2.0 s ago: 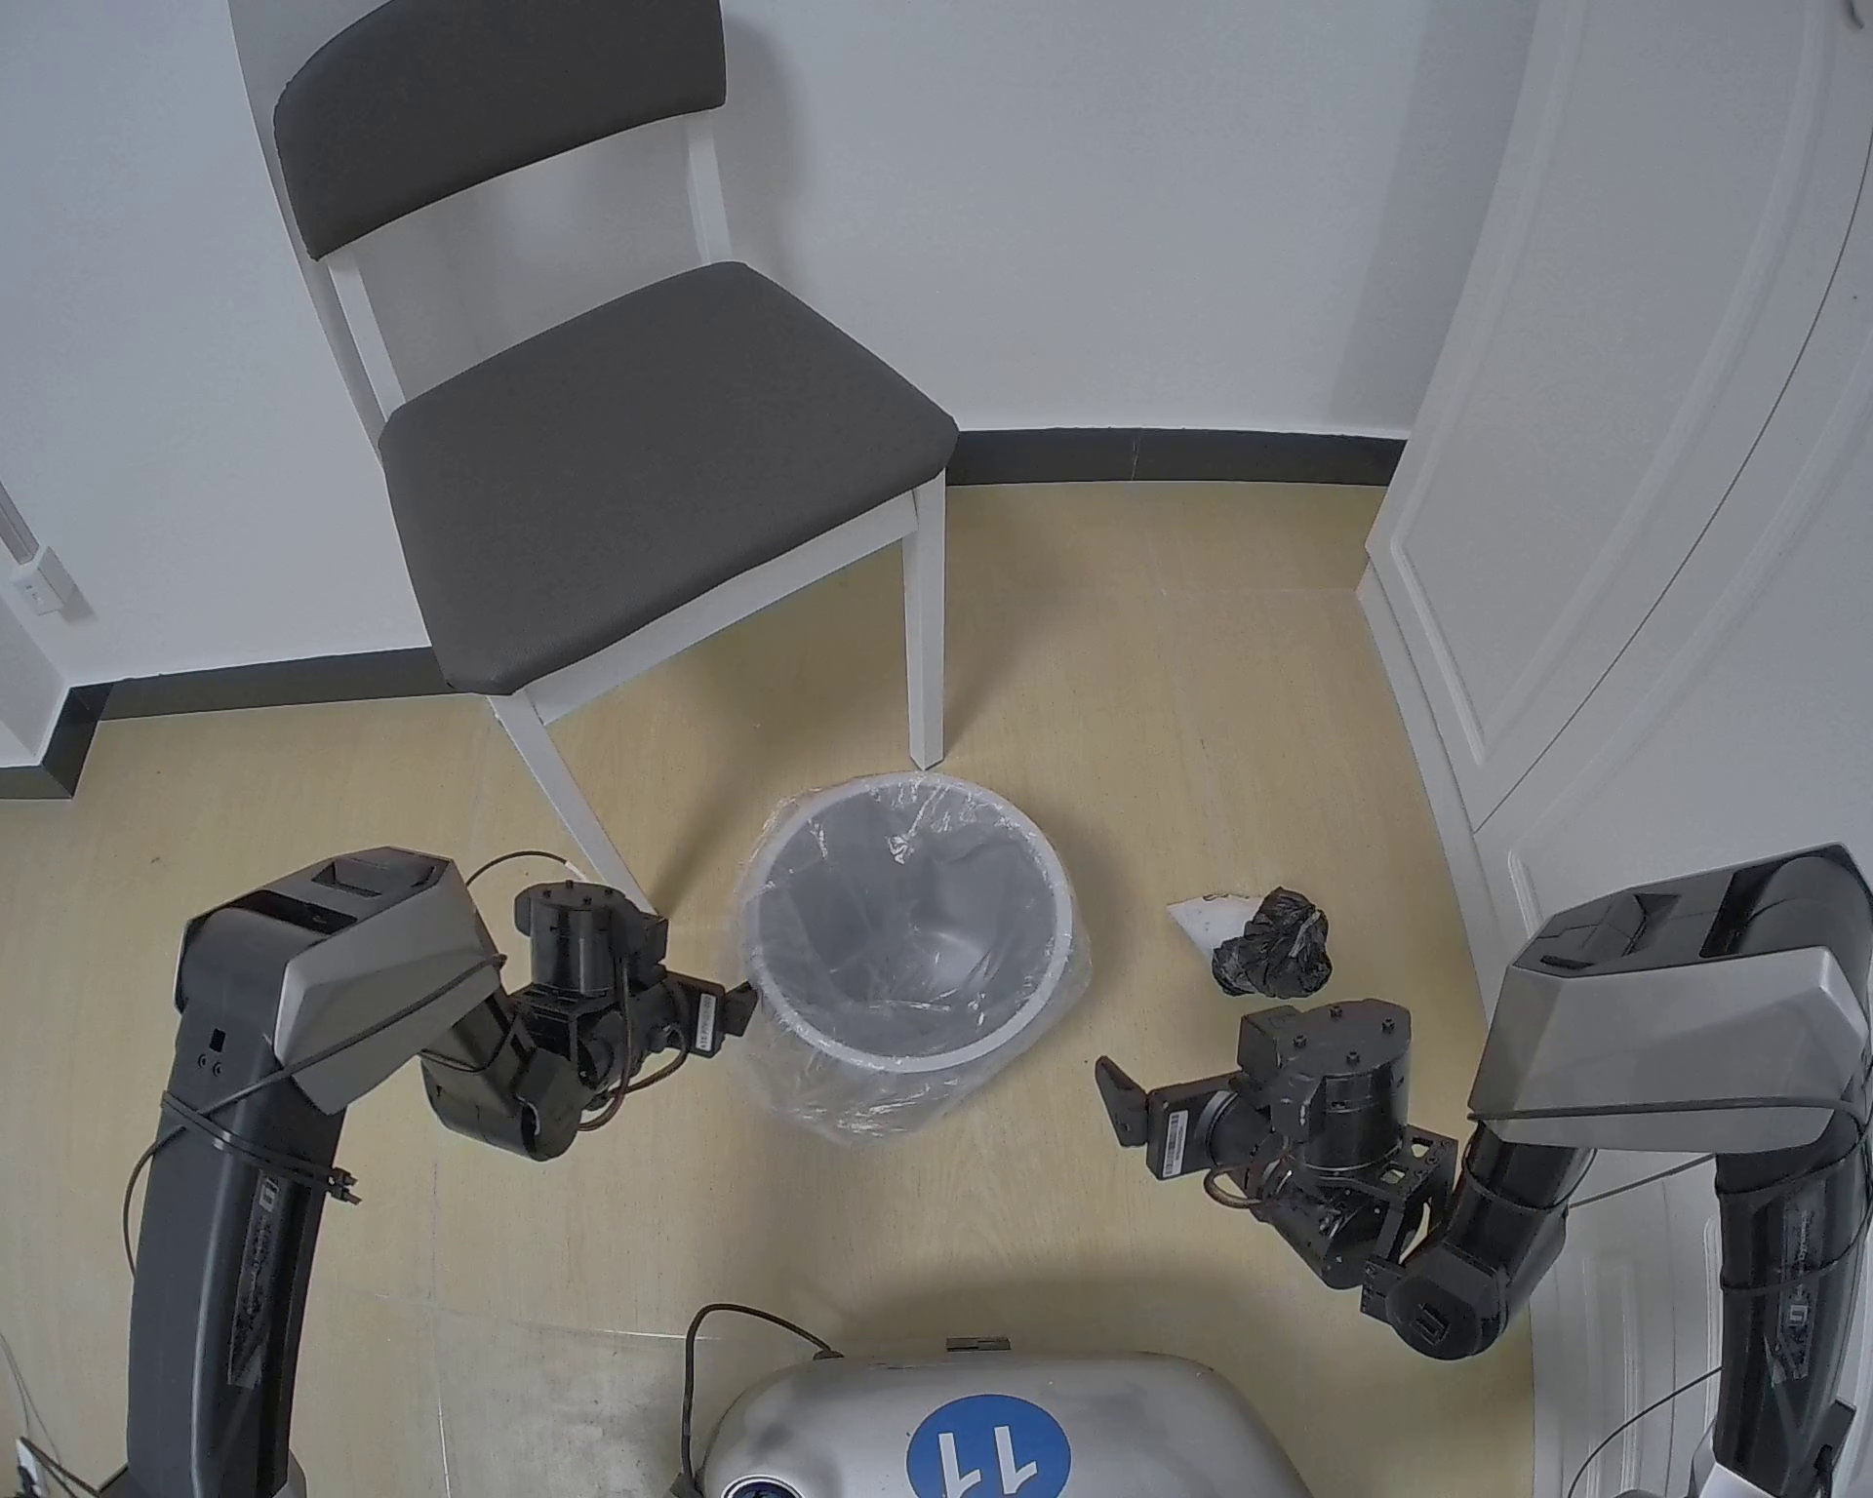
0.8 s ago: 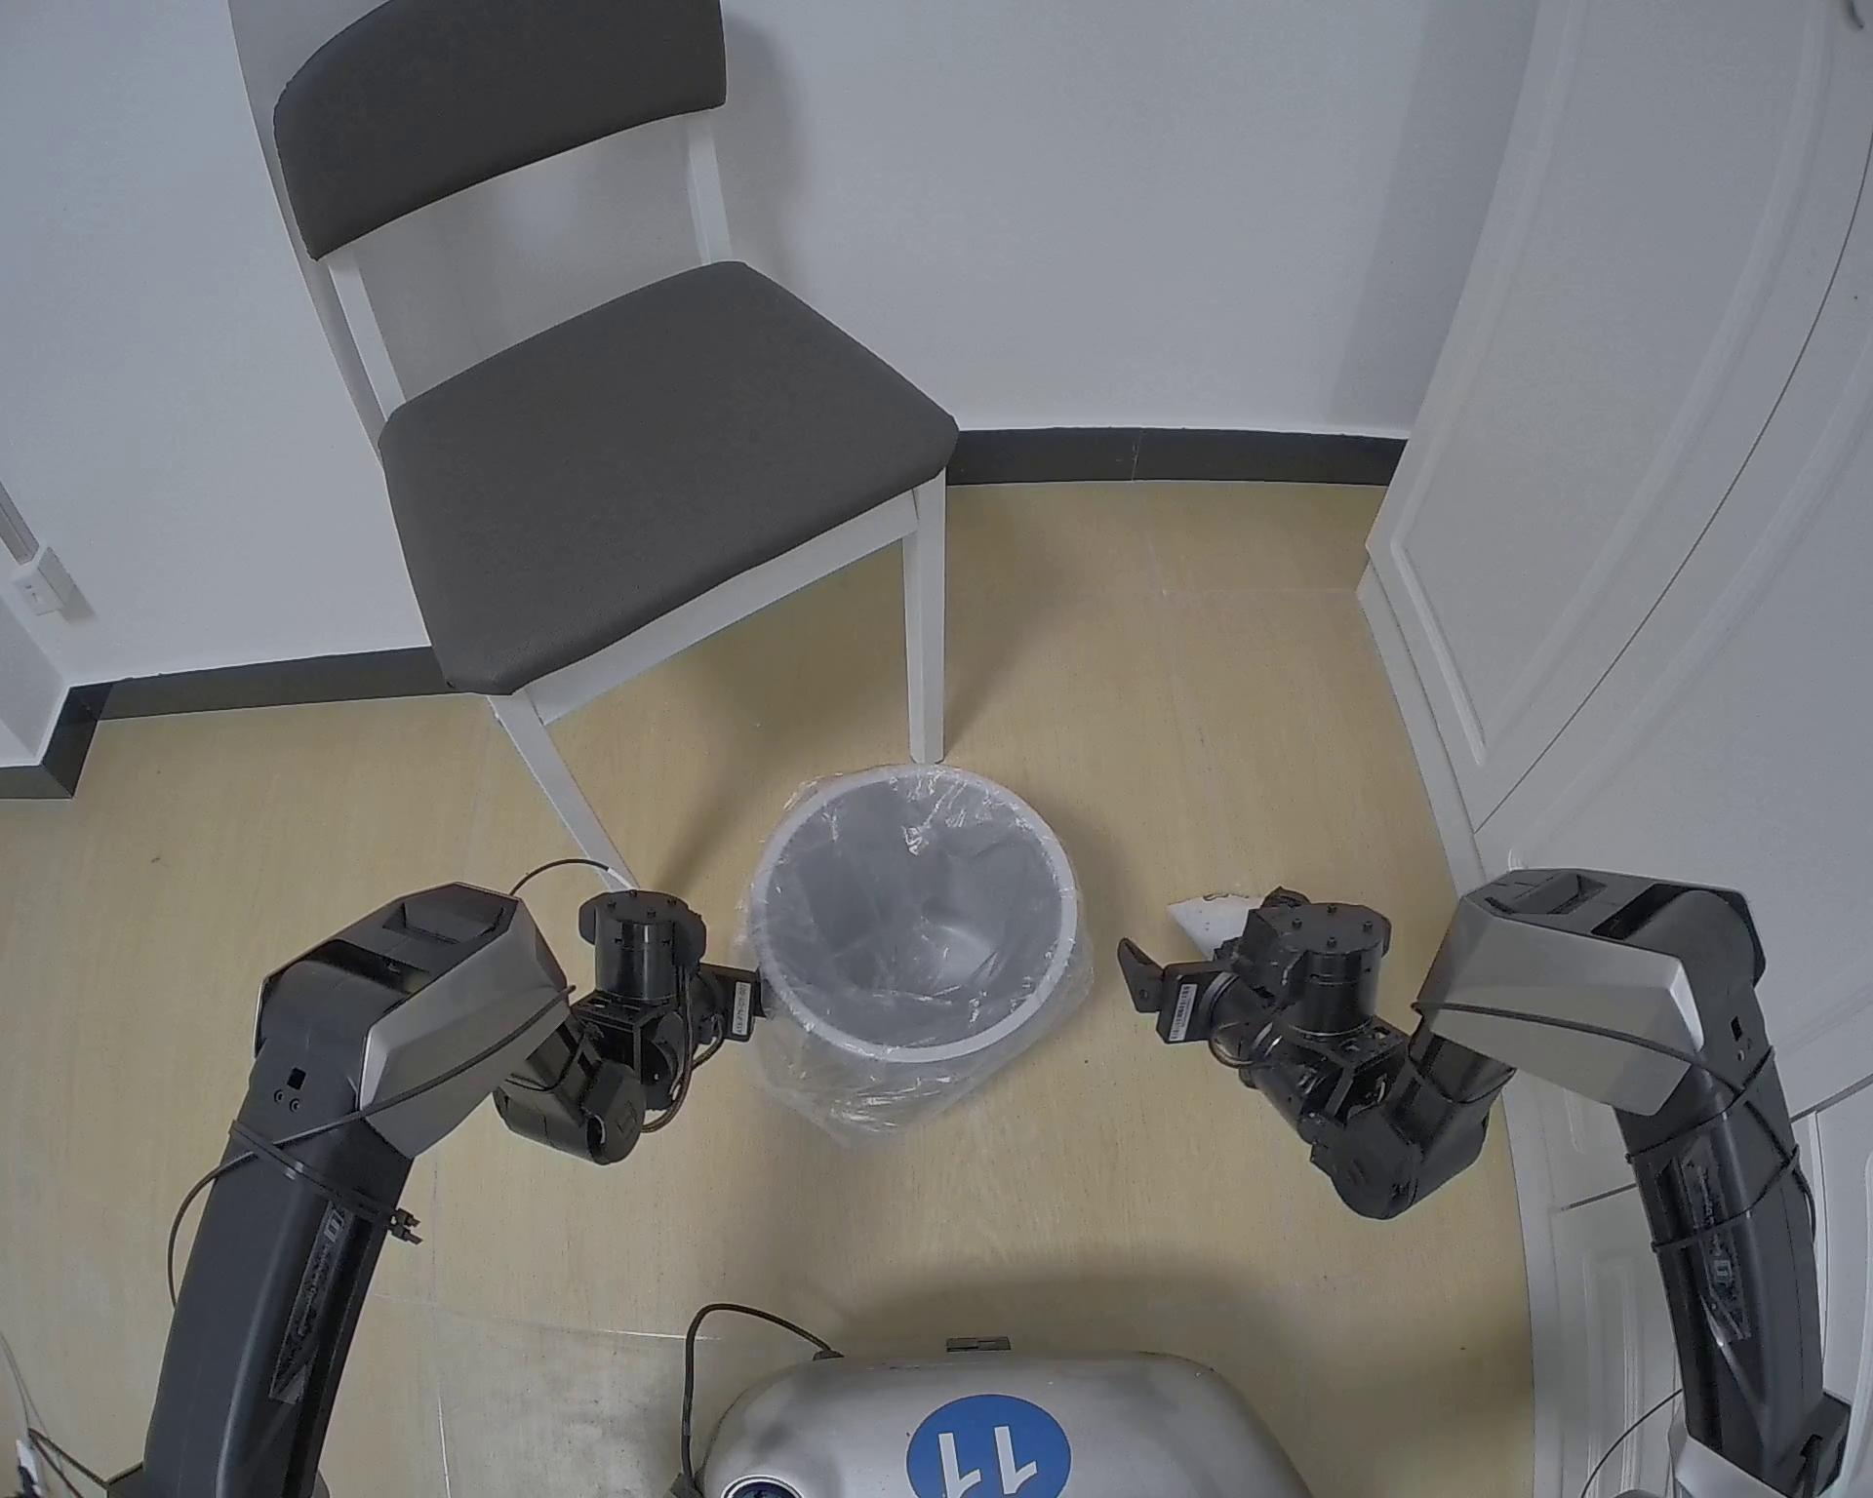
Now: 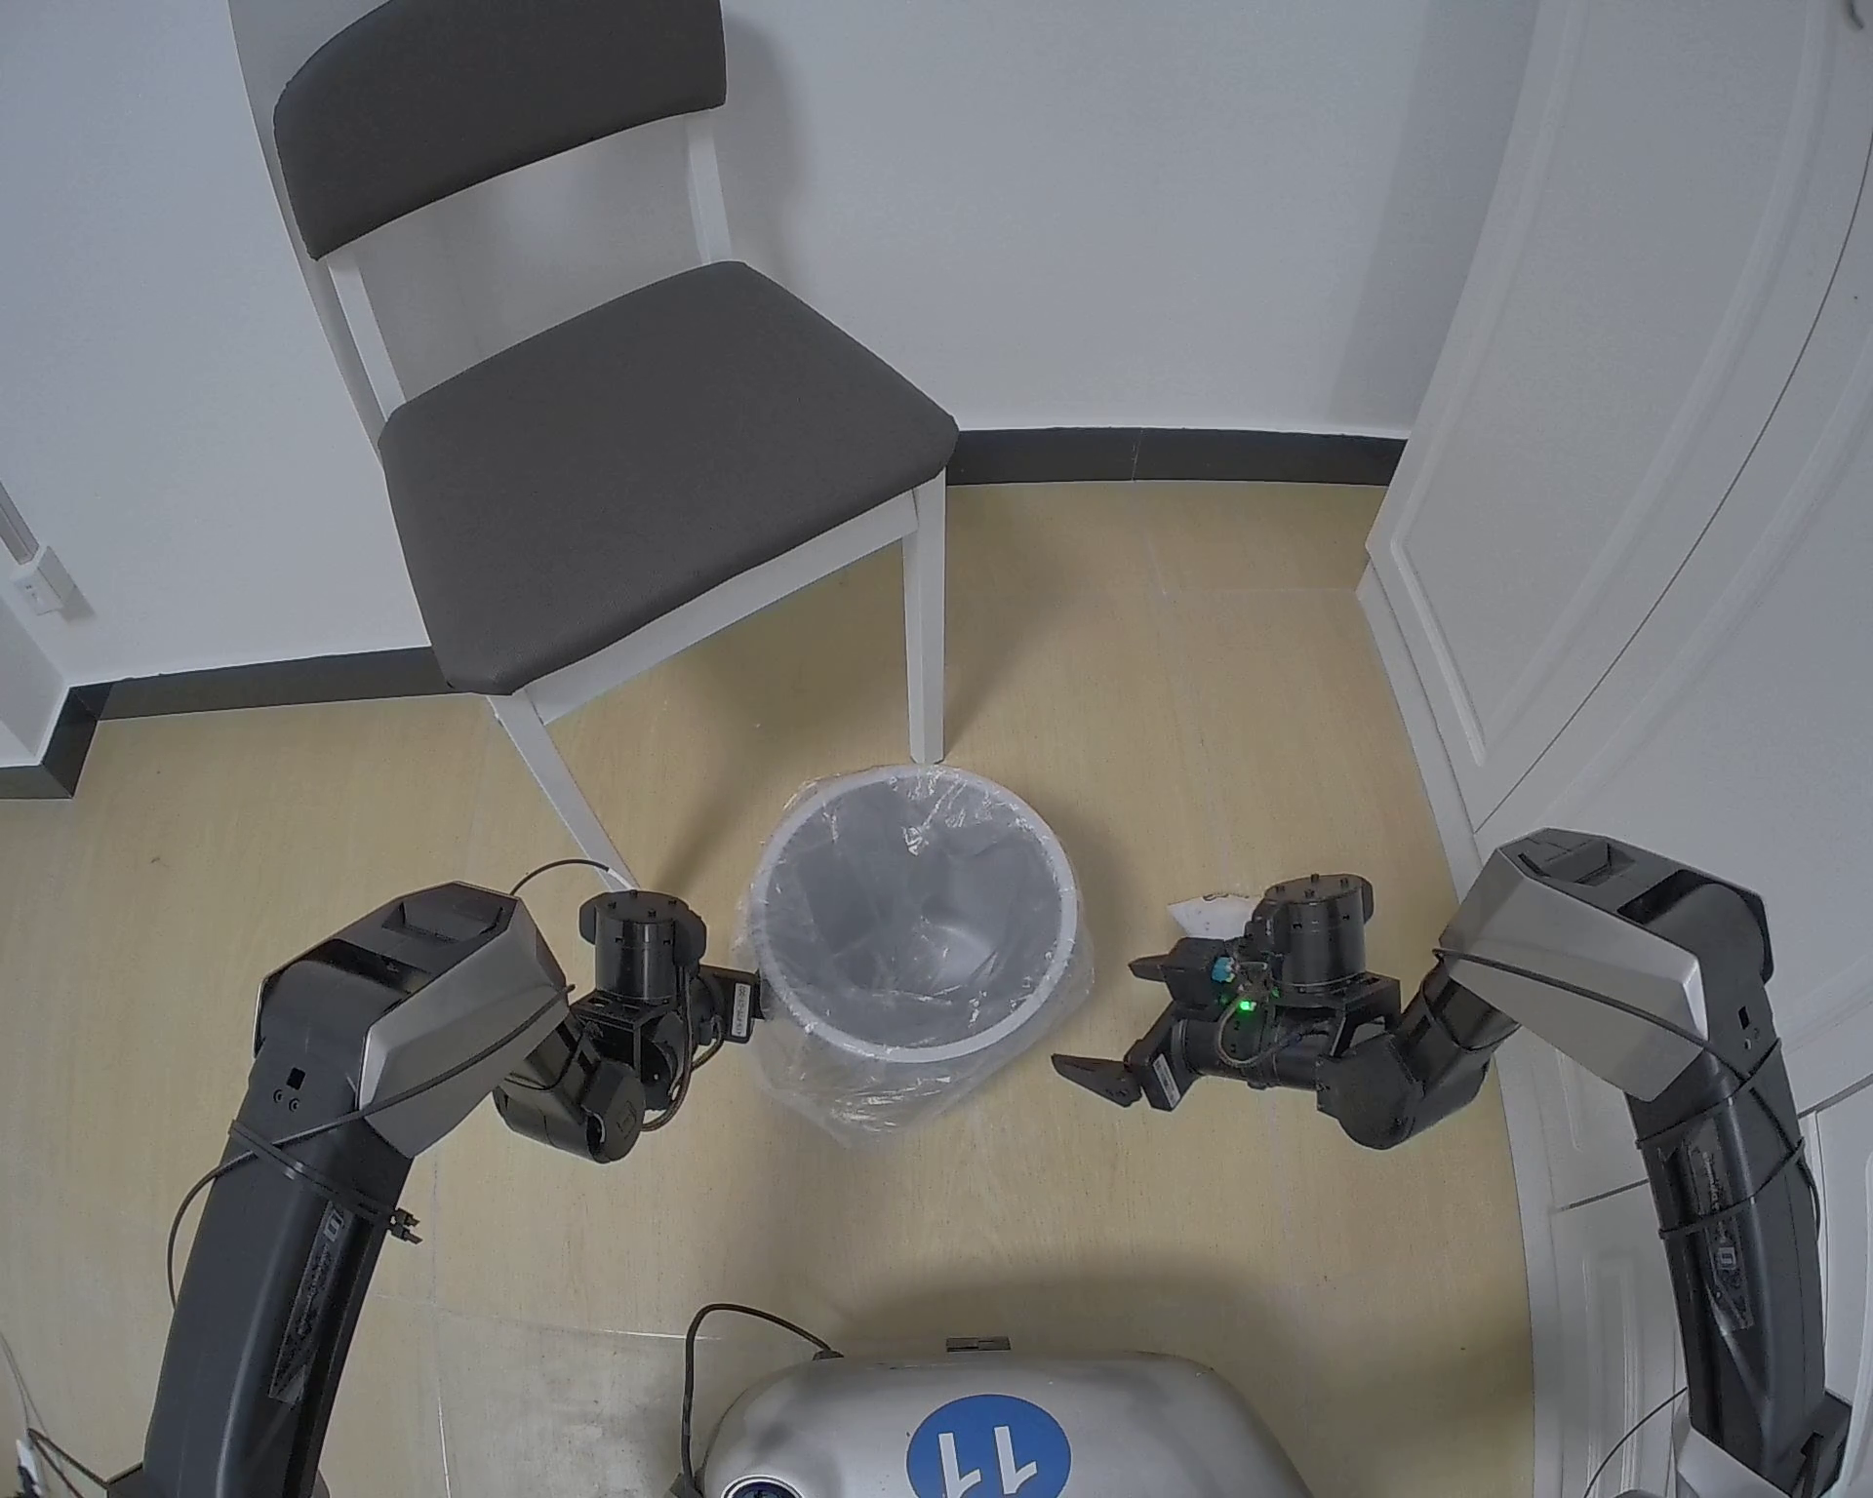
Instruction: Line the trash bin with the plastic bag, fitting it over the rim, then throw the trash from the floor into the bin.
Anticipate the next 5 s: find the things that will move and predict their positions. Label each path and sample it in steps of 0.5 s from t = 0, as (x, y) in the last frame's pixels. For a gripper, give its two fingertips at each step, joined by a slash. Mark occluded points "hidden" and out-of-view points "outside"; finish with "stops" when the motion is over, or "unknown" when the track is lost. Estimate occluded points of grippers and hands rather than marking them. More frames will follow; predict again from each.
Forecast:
robot's left gripper: (652, 954)/(765, 973) (650, 960)/(763, 978) (650, 959)/(762, 977) (651, 963)/(763, 981) (651, 961)/(763, 980) (652, 962)/(764, 980) (651, 962)/(764, 980) (651, 962)/(763, 980) (650, 968)/(762, 984) (650, 966)/(762, 981) (609, 940)/(718, 962)
robot's right gripper: (1063, 1063)/(1136, 974) (1007, 1054)/(1072, 965) (1048, 1008)/(1052, 1004) (1062, 1028)/(1065, 1024) (1061, 1053)/(1063, 1049) (1059, 1052)/(1062, 1049) (1031, 1068)/(1089, 994) (1066, 1090)/(1130, 1002) (1113, 1037)/(1215, 983) (1124, 1080)/(1234, 1040) (1200, 968)/(1320, 932)

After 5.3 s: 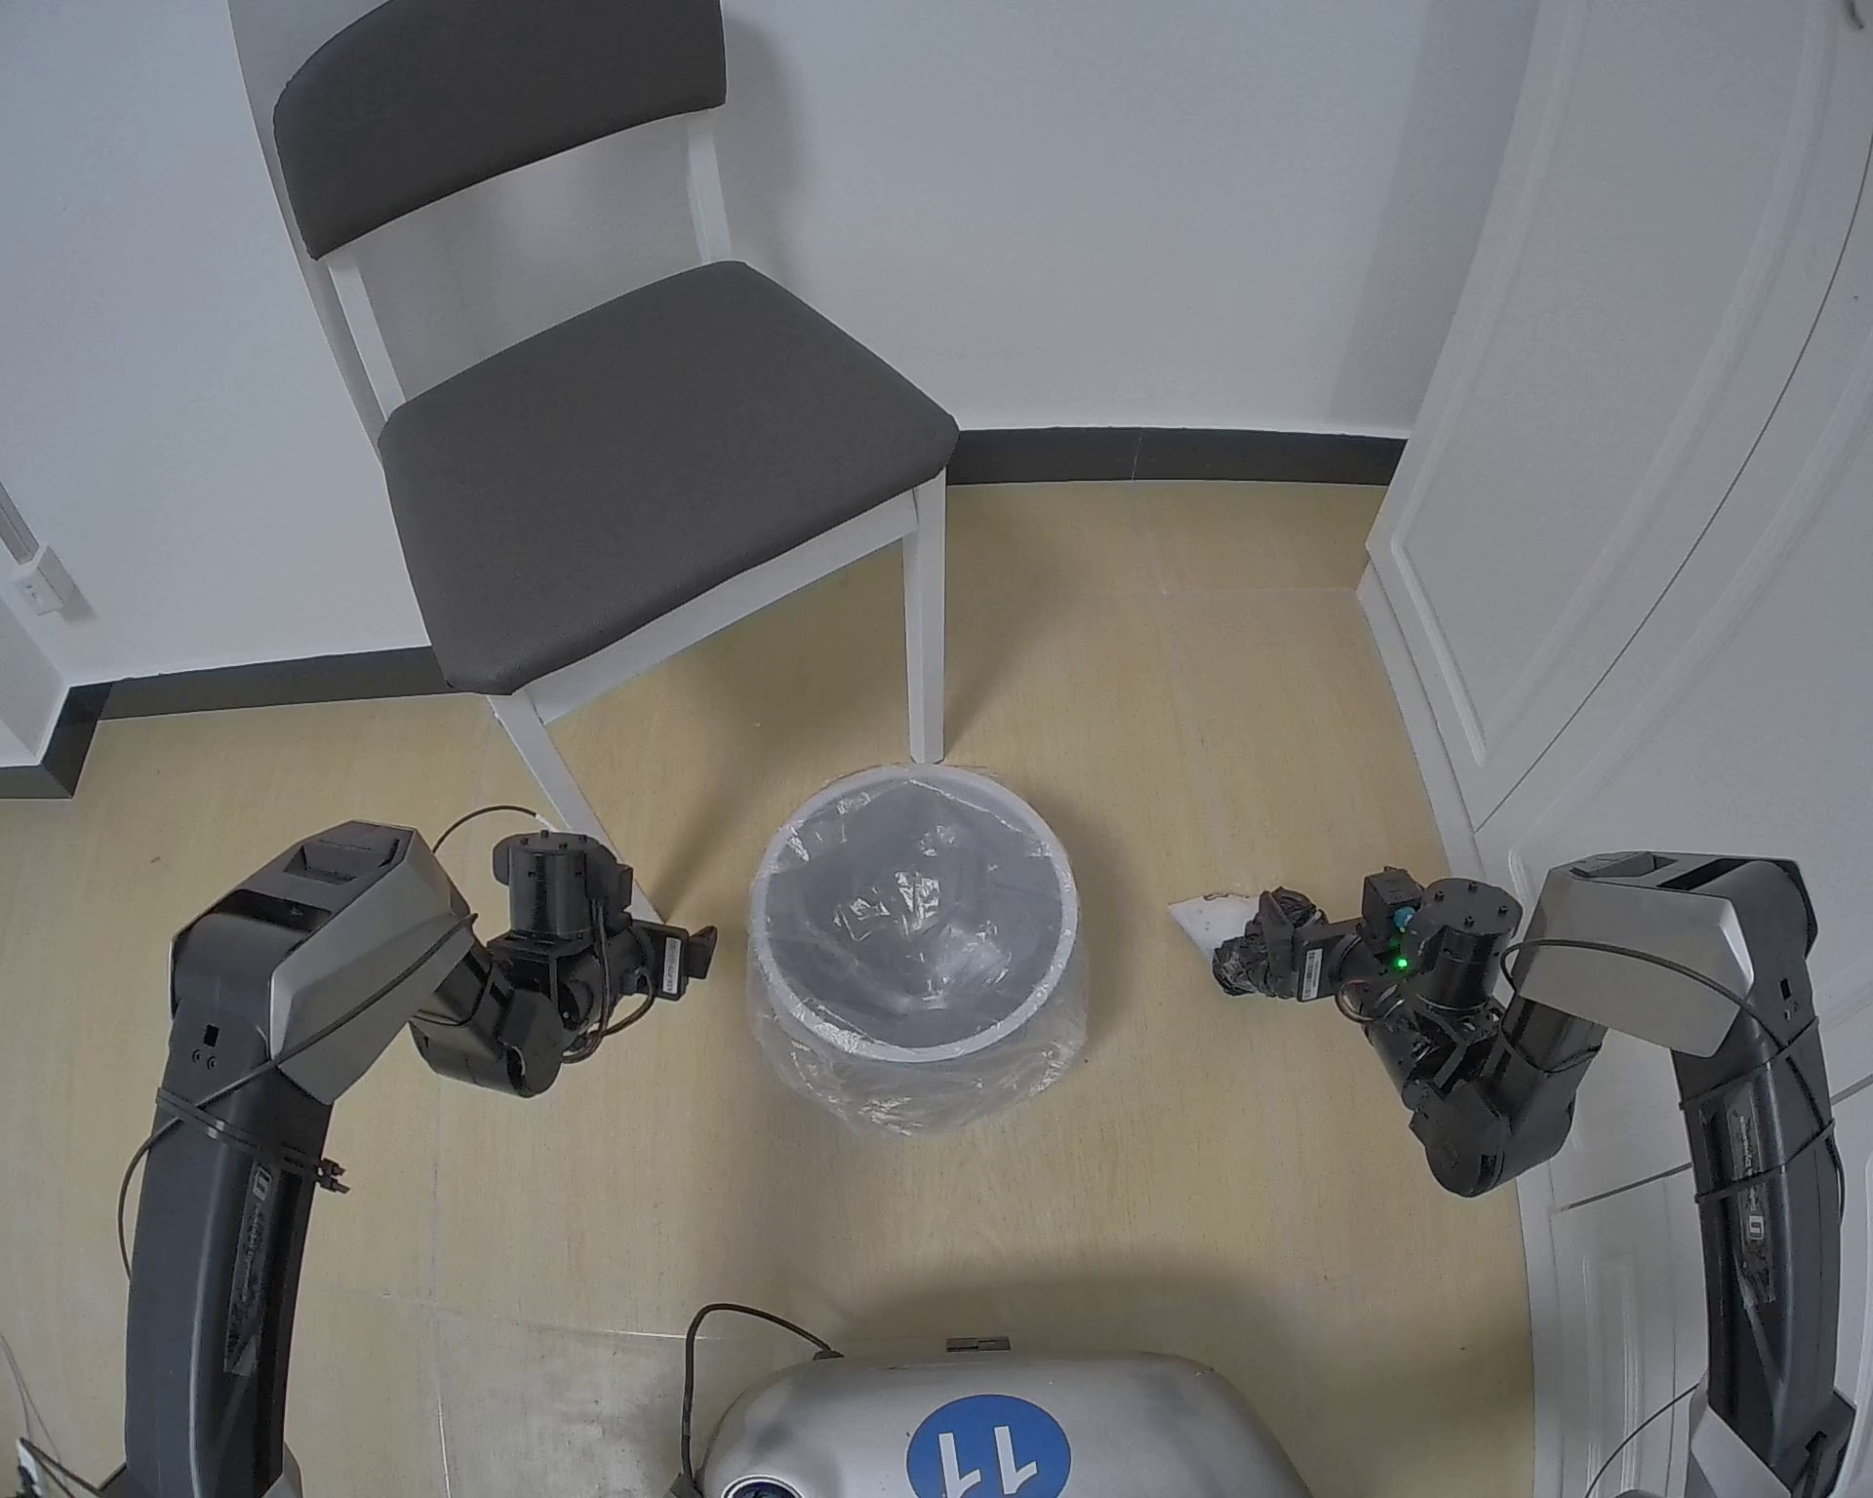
robot's left gripper: (602, 915)/(711, 937) (633, 916)/(736, 944) (674, 987)/(776, 999) (687, 993)/(789, 994) (596, 925)/(698, 947) (615, 908)/(709, 936) (605, 909)/(698, 947) (617, 793)/(723, 858) (648, 735)/(772, 829) (656, 698)/(798, 800) (662, 706)/(810, 820)
robot's right gripper: (1272, 900)/(1387, 876) (1318, 859)/(1430, 844) (1329, 845)/(1440, 831) (1327, 848)/(1438, 834) (1324, 866)/(1434, 850) (1325, 878)/(1430, 869) (1316, 884)/(1419, 879) (1294, 903)/(1391, 914) (1251, 904)/(1340, 934) (1241, 914)/(1327, 950) (1241, 904)/(1321, 950)

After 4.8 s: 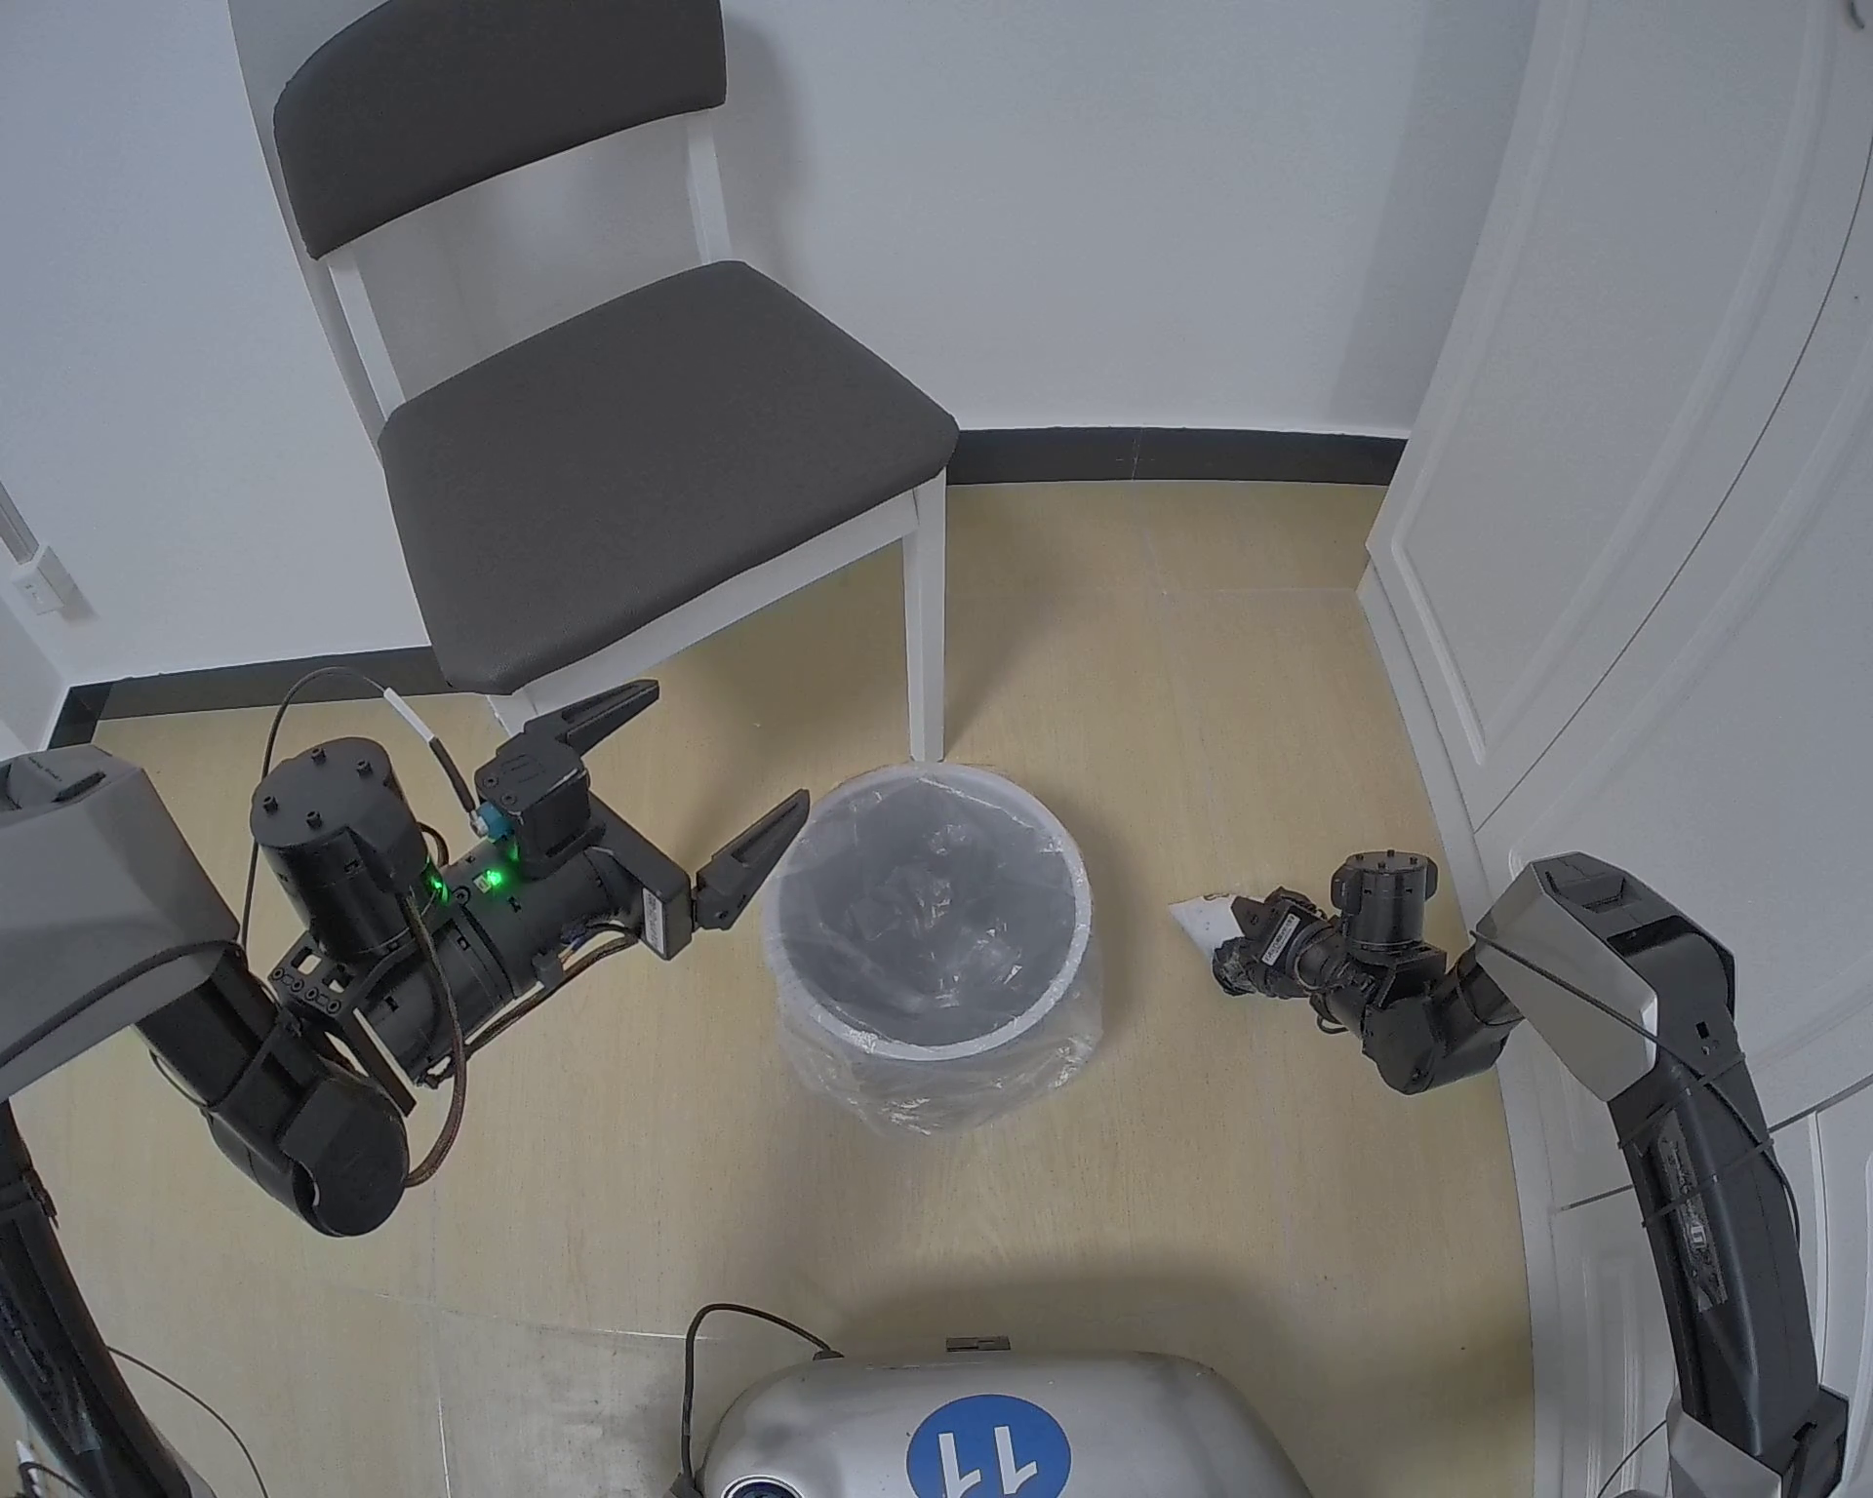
crumpled black and white trash: (1255, 942) (1255, 942) (1247, 938) (1247, 942) (1247, 933) (1220, 875) (1232, 755) (1074, 752) (959, 817) (919, 867) (930, 909)
robot's left gripper: (656, 697)/(800, 805) (667, 714)/(819, 844) (659, 707)/(813, 843) (626, 662)/(789, 802) (558, 603)/(731, 740) (478, 535)/(649, 650) (445, 526)/(611, 632) (352, 495)/(508, 579) (305, 480)/(457, 551) (288, 478)/(438, 546) (280, 478)/(428, 544)
robot's right gripper: (1241, 908)/(1324, 951) (1245, 907)/(1317, 950) (1279, 936)/(1283, 938) (1266, 944)/(1270, 946) (1271, 932)/(1275, 934) (1261, 863)/(1267, 862) (1281, 750)/(1286, 746) (1131, 725)/(1135, 717) (1010, 732)/(1011, 723) (923, 846)/(922, 838) (947, 897)/(946, 890)

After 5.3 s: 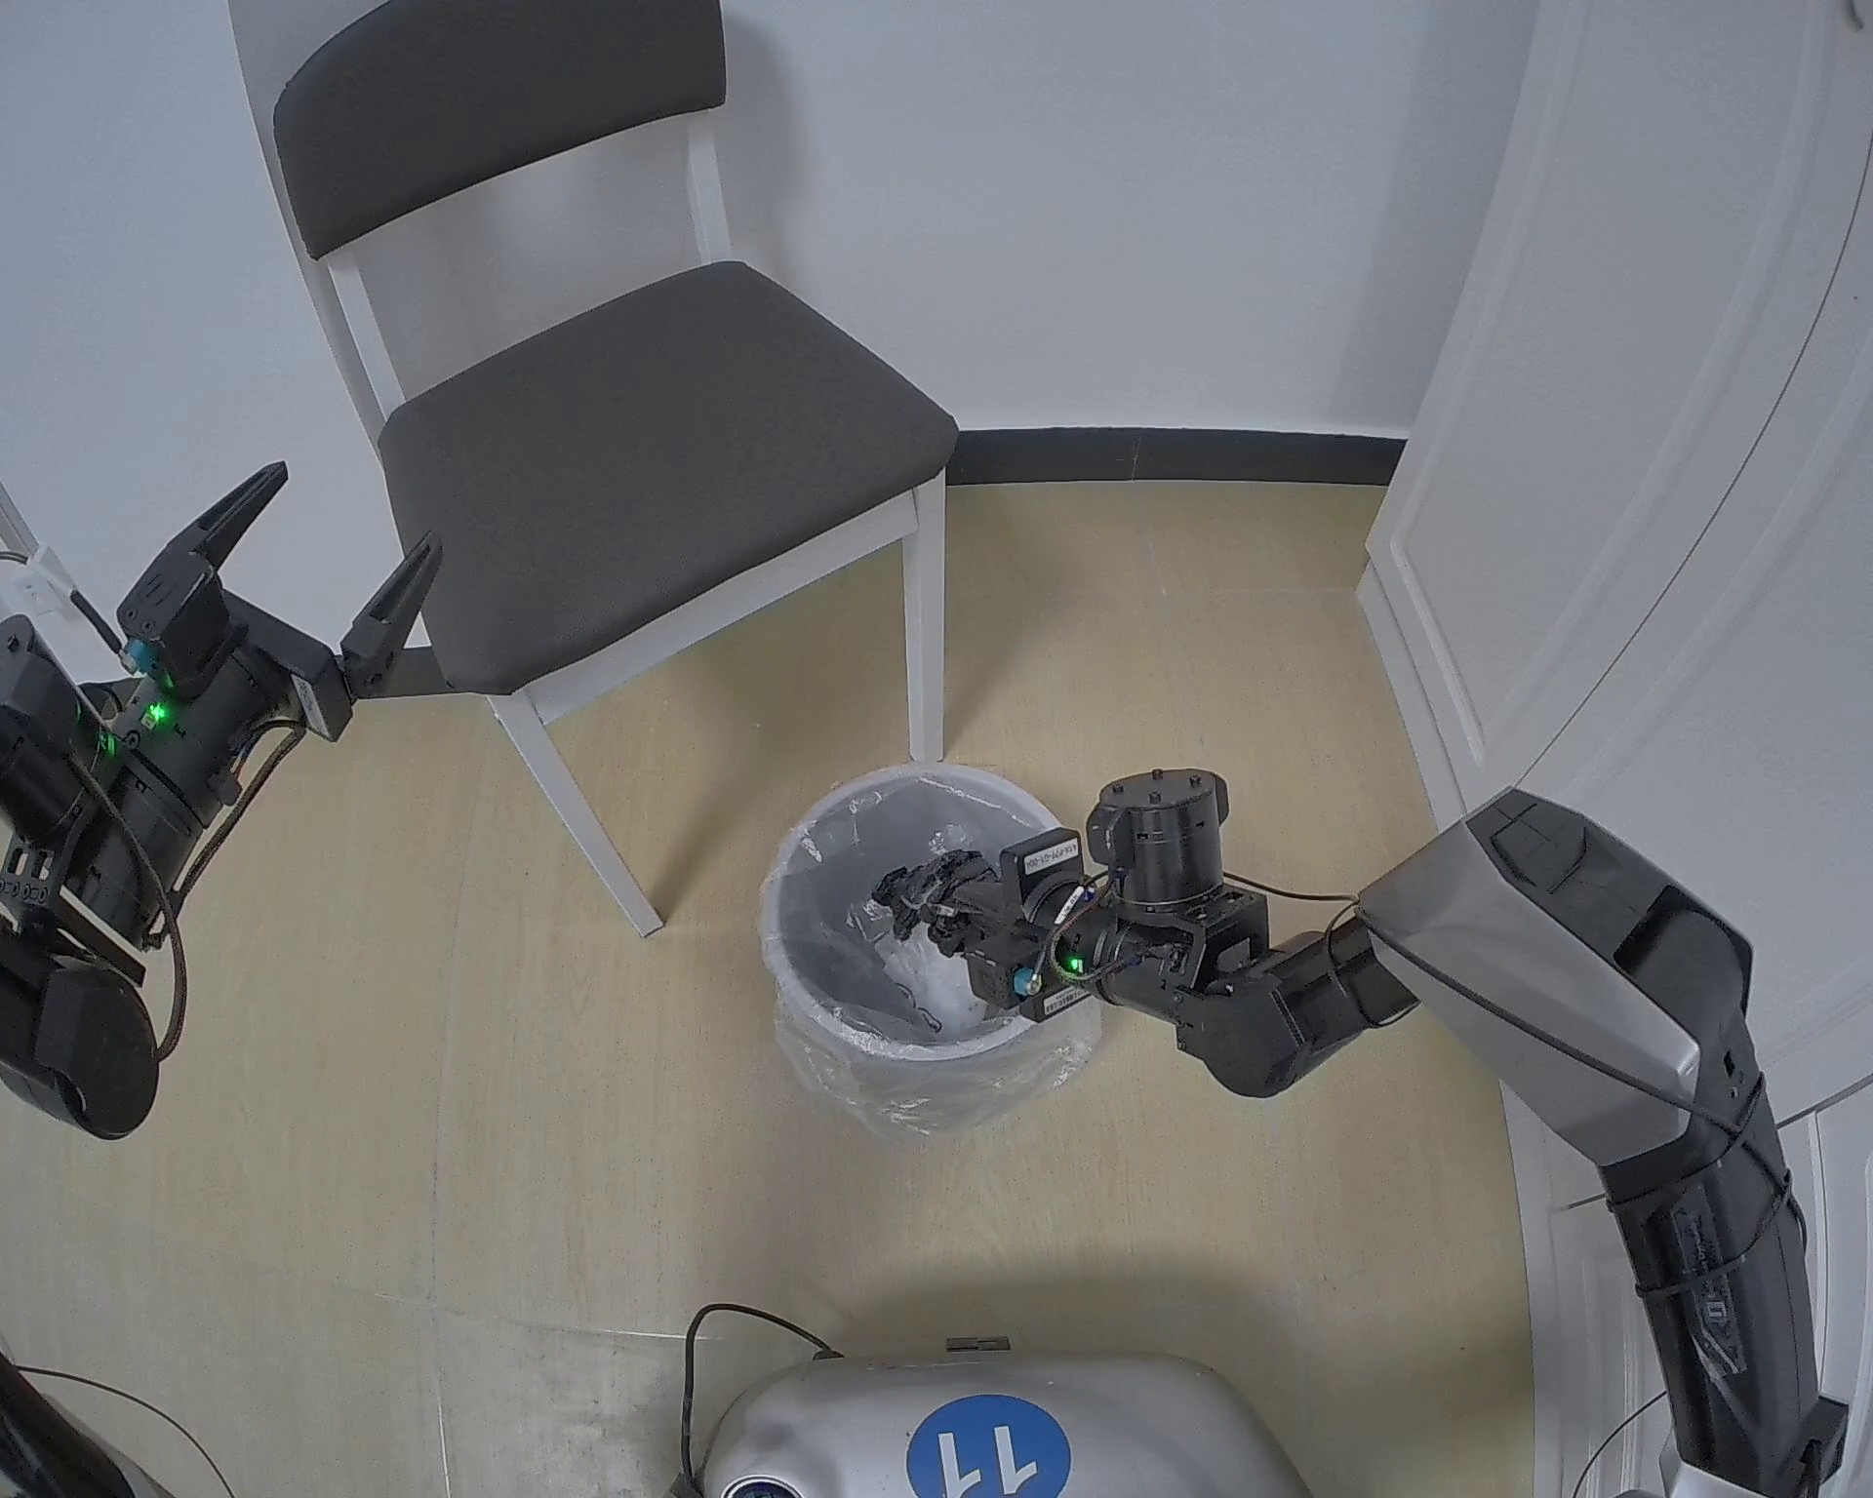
crumpled black and white trash: (936, 933) (926, 917) (915, 901) (915, 874) (917, 844) (910, 812) (893, 873) (884, 942) stops
robot's left gripper: (281, 480)/(429, 546) (288, 483)/(436, 551) (260, 474)/(405, 535) (252, 474)/(397, 535) (251, 474)/(396, 536) (253, 476)/(398, 538) (253, 478)/(398, 541) (256, 478)/(402, 542) (329, 474)/(477, 545) (457, 345)/(603, 348) (306, 327)/(453, 283)
robot's right gripper: (964, 904)/(963, 897) (970, 886)/(970, 880) (947, 891)/(946, 885) (925, 810)/(924, 803) (943, 742)/(942, 734) (946, 756)/(945, 748) (948, 835)/(923, 708) (956, 857)/(925, 701) (1038, 699)/(1125, 549) (1272, 535)/(1413, 517) (1526, 503)/(1656, 534)

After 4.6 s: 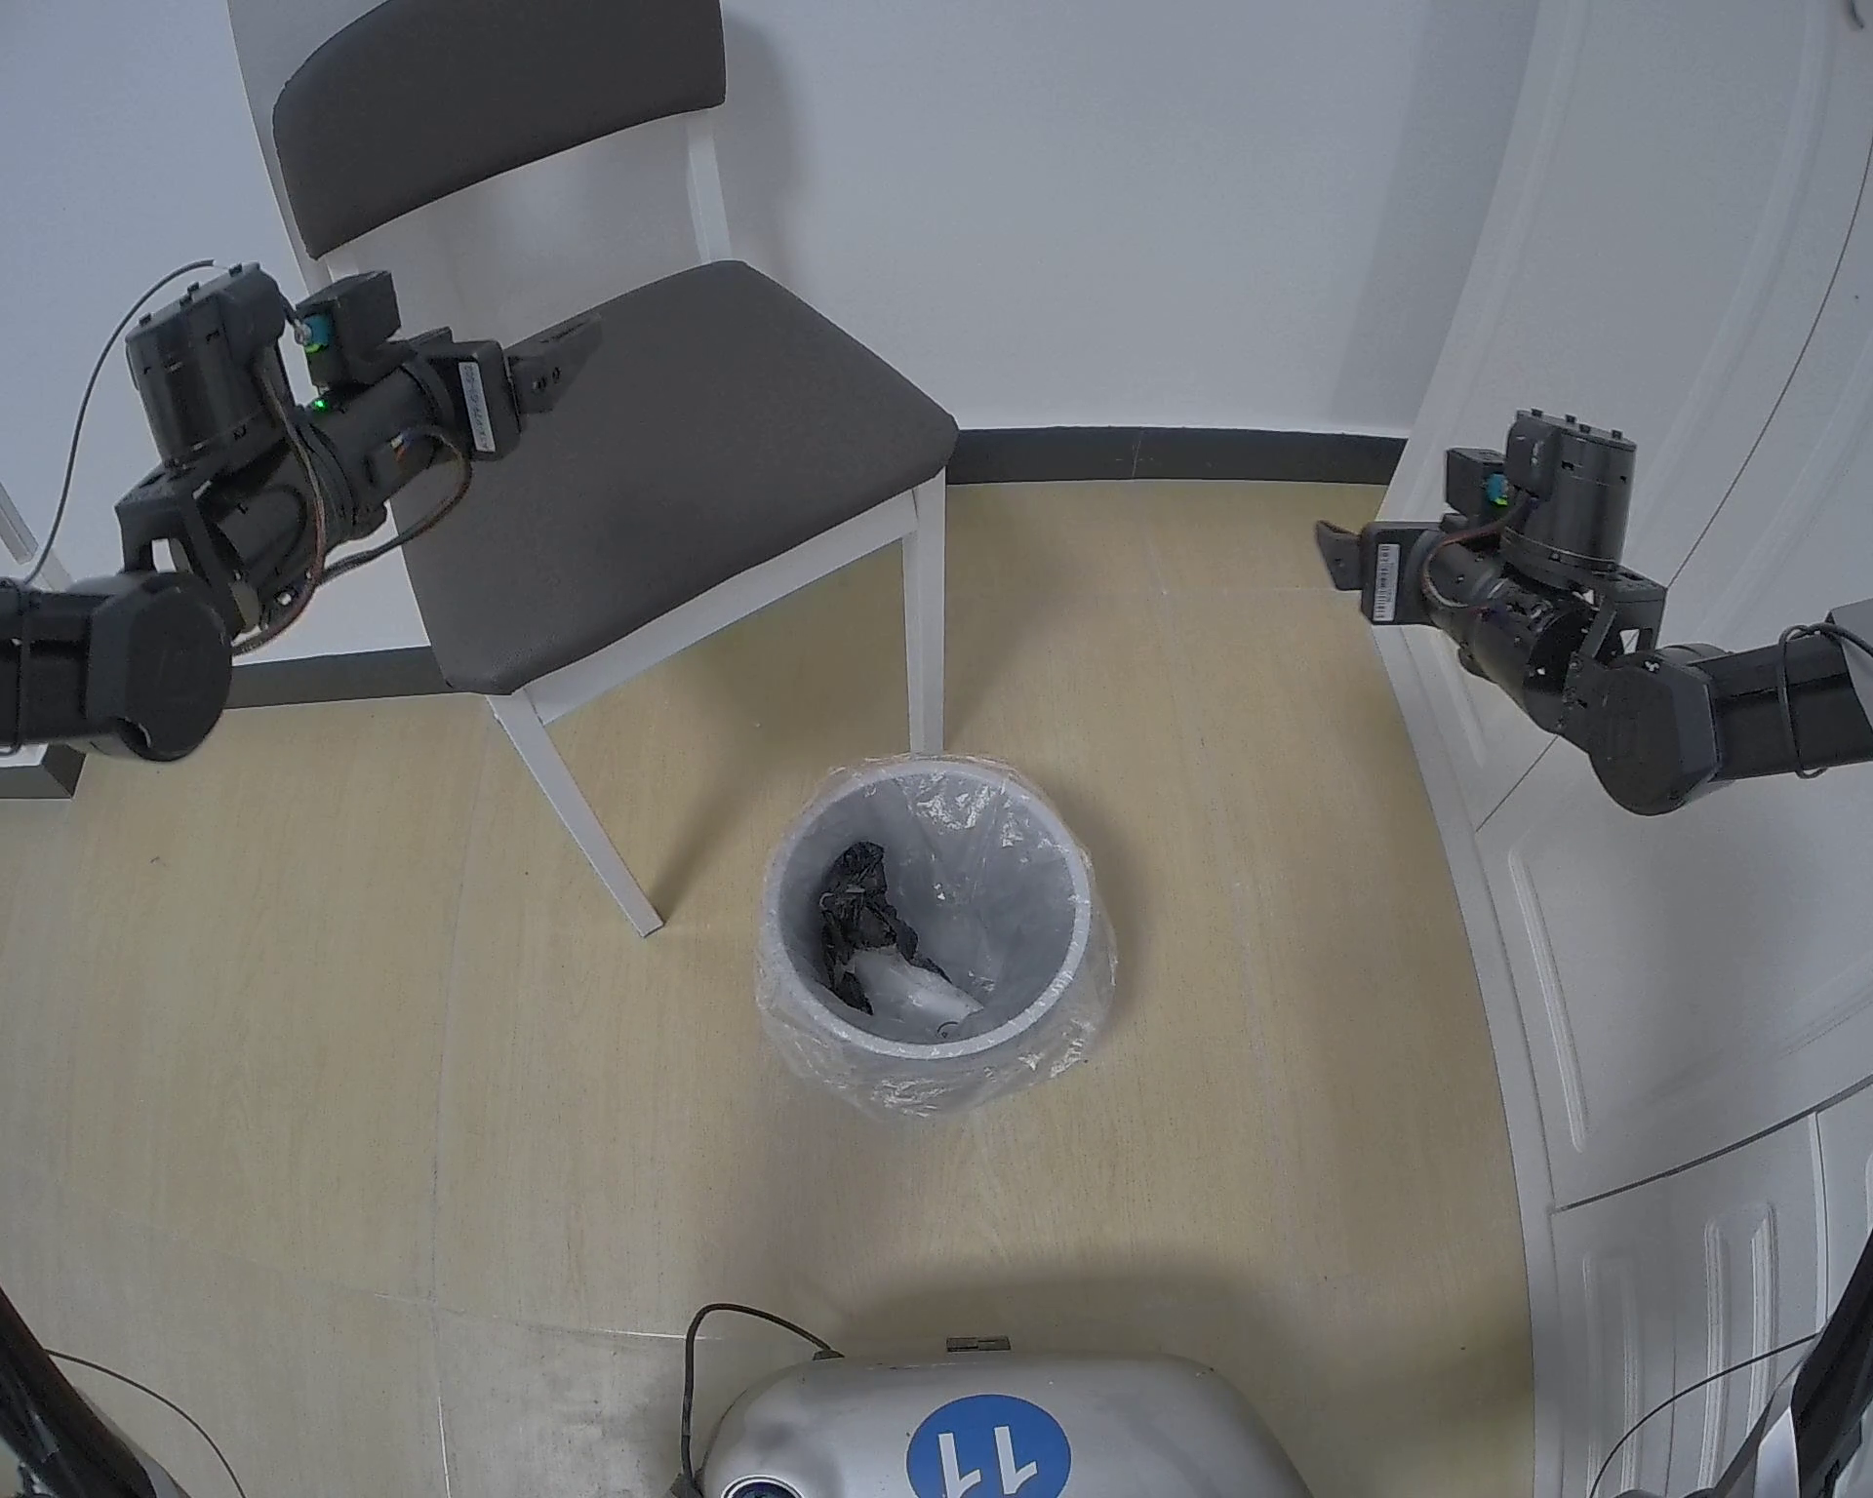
robot's left gripper: (447, 343)/(591, 333) (260, 345)/(408, 295) outside/(117, 376) outside outside outside outside outside outside (8, 1215)/(133, 1258) (55, 1262)/(184, 1307)
robot's right gripper: (1329, 532)/(1466, 533) (1582, 494)/(1711, 531) outside outside outside outside outside outside outside (1830, 1201)/outside (1791, 1227)/outside

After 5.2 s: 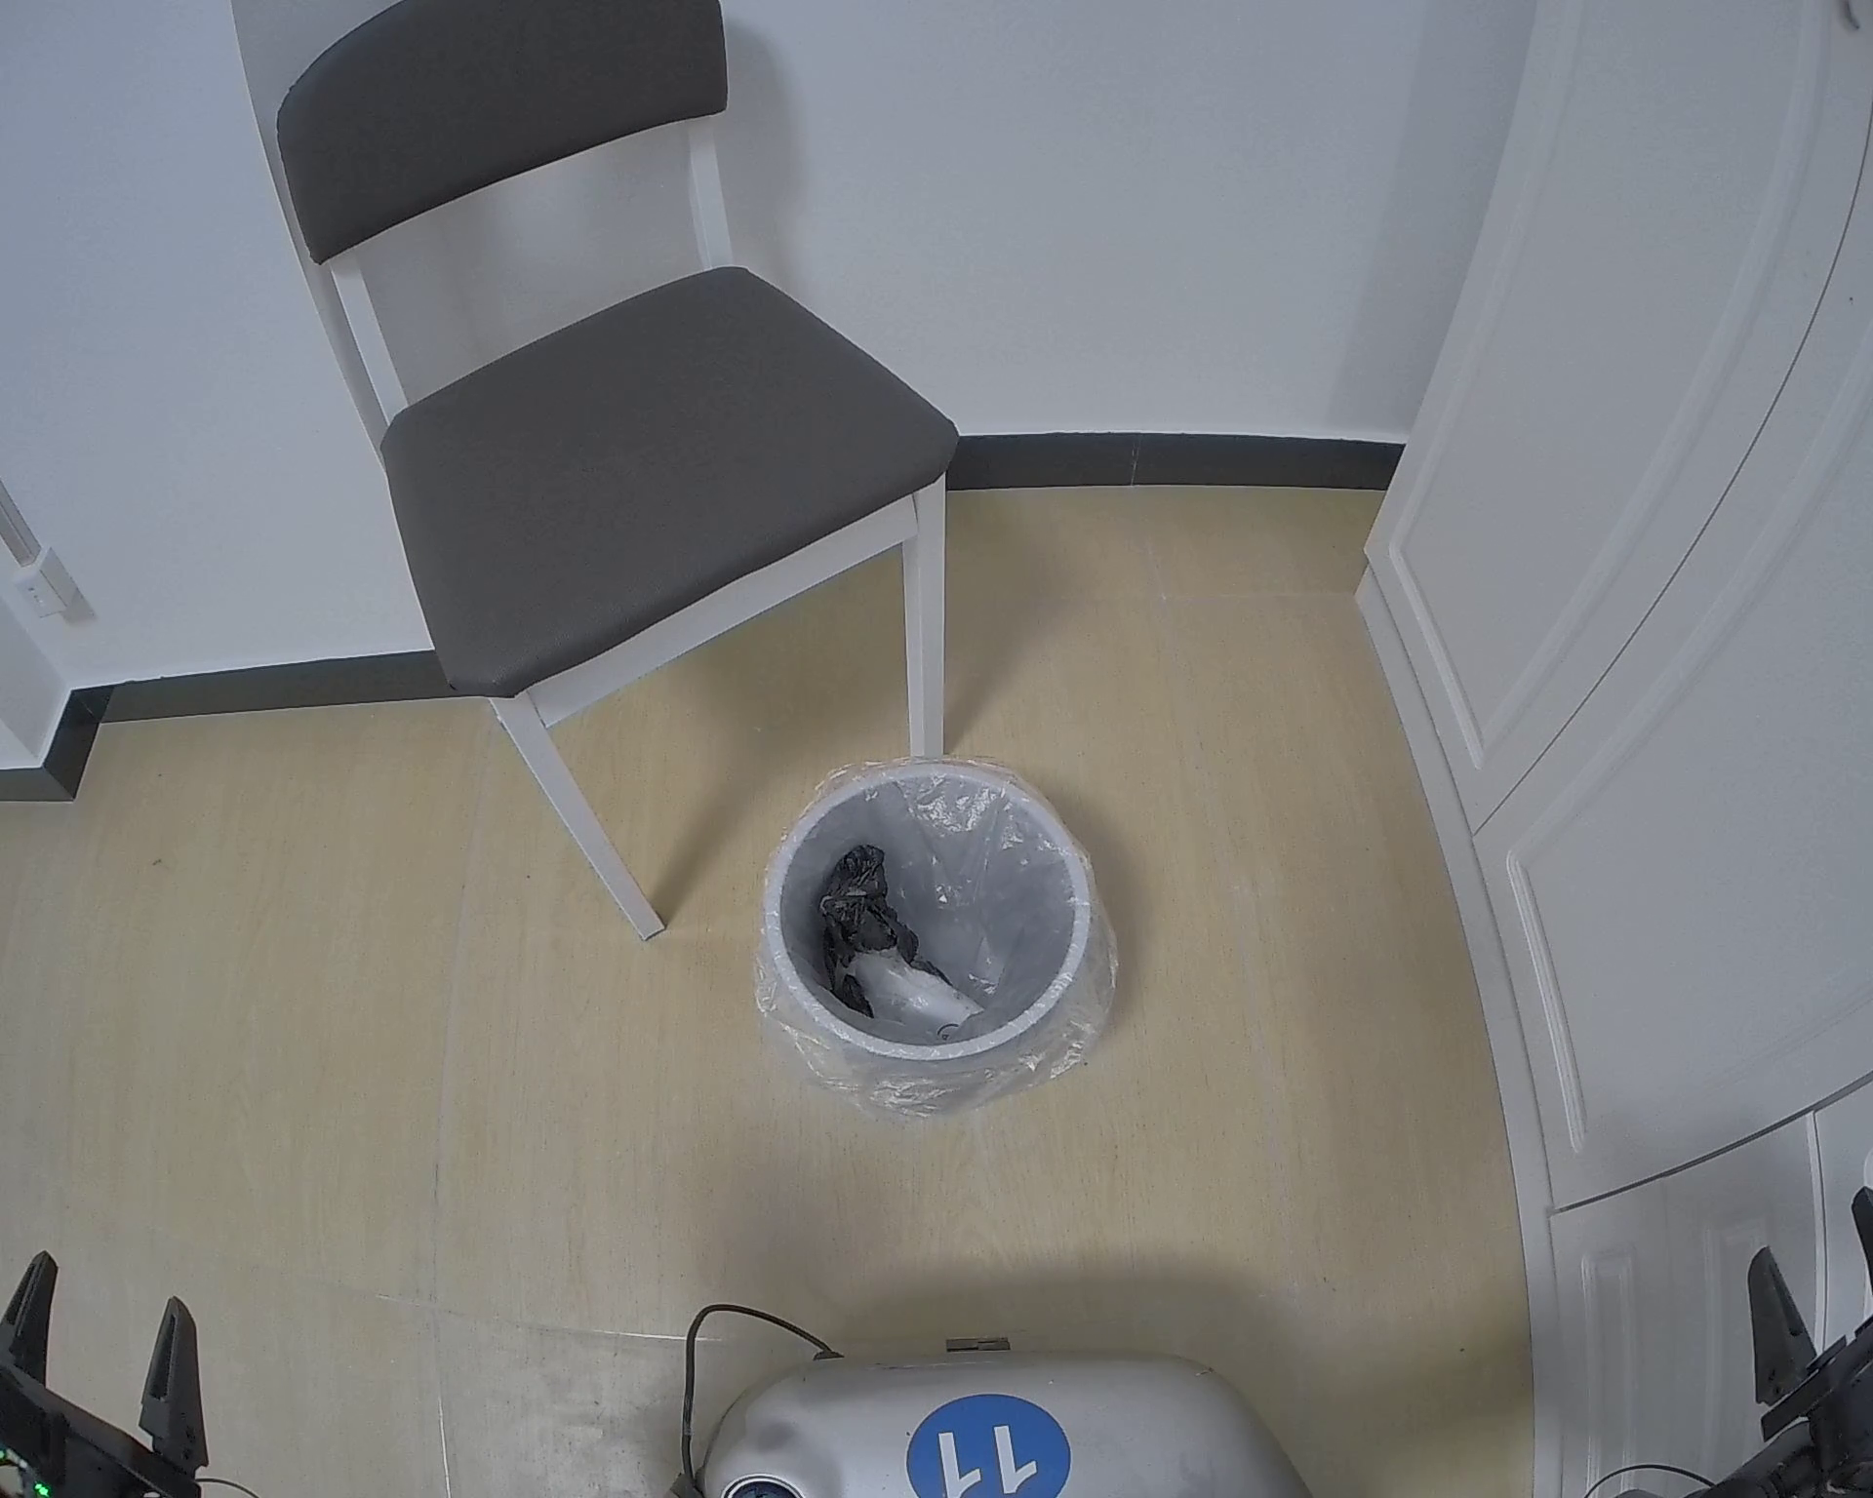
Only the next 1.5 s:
robot's left gripper: (52, 1260)/(181, 1305) (34, 1250)/(166, 1295) (87, 1255)/(225, 1331) (81, 1255)/(215, 1322)

